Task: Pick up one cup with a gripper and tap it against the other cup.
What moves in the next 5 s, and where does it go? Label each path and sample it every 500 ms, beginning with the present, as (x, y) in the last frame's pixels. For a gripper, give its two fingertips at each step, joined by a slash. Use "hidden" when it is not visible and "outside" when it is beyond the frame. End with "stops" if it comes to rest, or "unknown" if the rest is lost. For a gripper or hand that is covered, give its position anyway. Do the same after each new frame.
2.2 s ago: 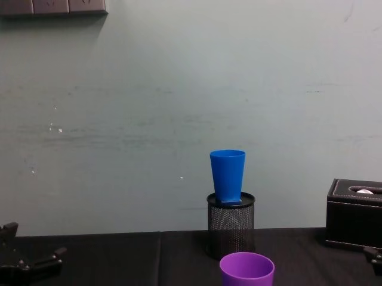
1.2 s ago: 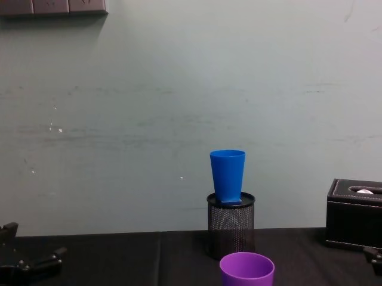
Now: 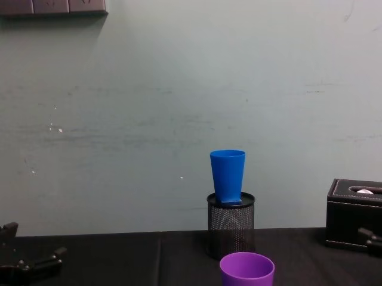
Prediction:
purple plastic cup: (247, 285) (247, 285) (247, 285) (247, 285) (247, 285) (247, 285) (246, 284) (244, 284) (244, 284) (243, 274) (244, 247)
robot's right gripper: (362, 236)/outside (327, 267)/(360, 240) outside/(310, 276) outside/(284, 275) outside/(269, 266) outside/(251, 257) (218, 285)/(242, 257) (217, 285)/(242, 257) (219, 281)/(239, 260) (219, 278)/(238, 257) (217, 234)/(236, 218)

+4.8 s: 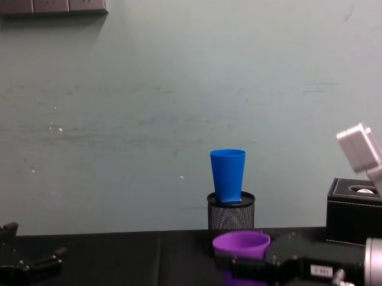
purple plastic cup: (243, 266) (246, 218) (240, 192) (237, 179) (237, 177) (237, 177) (237, 177) (237, 177) (237, 177) (237, 176) (244, 171)
robot's right gripper: (216, 259)/(235, 239) (218, 198)/(239, 187) (212, 172)/(233, 162) (208, 159)/(229, 148) (208, 159)/(229, 148) (208, 159)/(229, 149) (208, 159)/(229, 149) (208, 159)/(229, 149) (208, 159)/(229, 149) (208, 159)/(229, 149) (220, 151)/(241, 144)

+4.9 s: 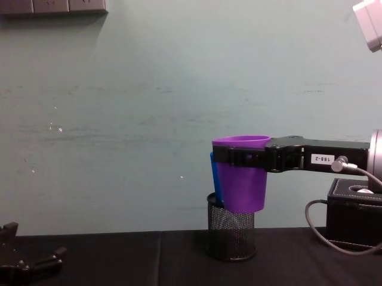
purple plastic cup: (242, 173) (252, 163) (247, 159) (242, 155) (240, 153) (238, 153) (236, 152) (236, 151) (237, 152) (237, 150) (236, 148)
robot's right gripper: (216, 154)/(237, 146) (227, 144)/(248, 139) (223, 142)/(243, 137) (219, 141)/(239, 135) (216, 137)/(237, 132) (217, 138)/(237, 133) (214, 136)/(236, 131) (213, 137)/(237, 132) (215, 138)/(240, 133) (214, 135)/(239, 130) (214, 133)/(239, 128)

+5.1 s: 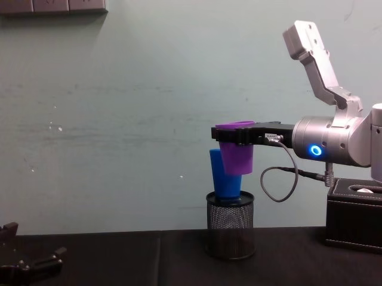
purple plastic cup: (236, 147) (238, 148) (238, 148) (238, 150) (238, 152) (239, 154) (240, 153) (245, 162) (246, 167) stops
robot's right gripper: (214, 133)/(239, 128) (216, 134)/(240, 129) (216, 134)/(240, 129) (216, 134)/(240, 129) (215, 137)/(240, 131) (215, 139)/(241, 134) (213, 134)/(241, 128) (218, 144)/(247, 138) stops

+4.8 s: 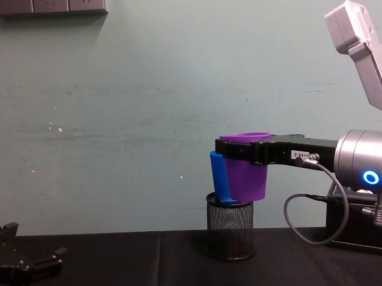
purple plastic cup: (246, 166) (245, 167) (241, 187) (248, 259) (262, 285) (265, 285) (267, 285) stops
robot's right gripper: (218, 147)/(247, 141) (217, 147)/(246, 141) (211, 168)/(241, 159) (215, 249)/(248, 233) outside/(260, 270) outside/(265, 275) outside/(265, 275) outside/(270, 273) (229, 252)/(271, 226) (281, 206)/(331, 197) (310, 231)/(365, 225)

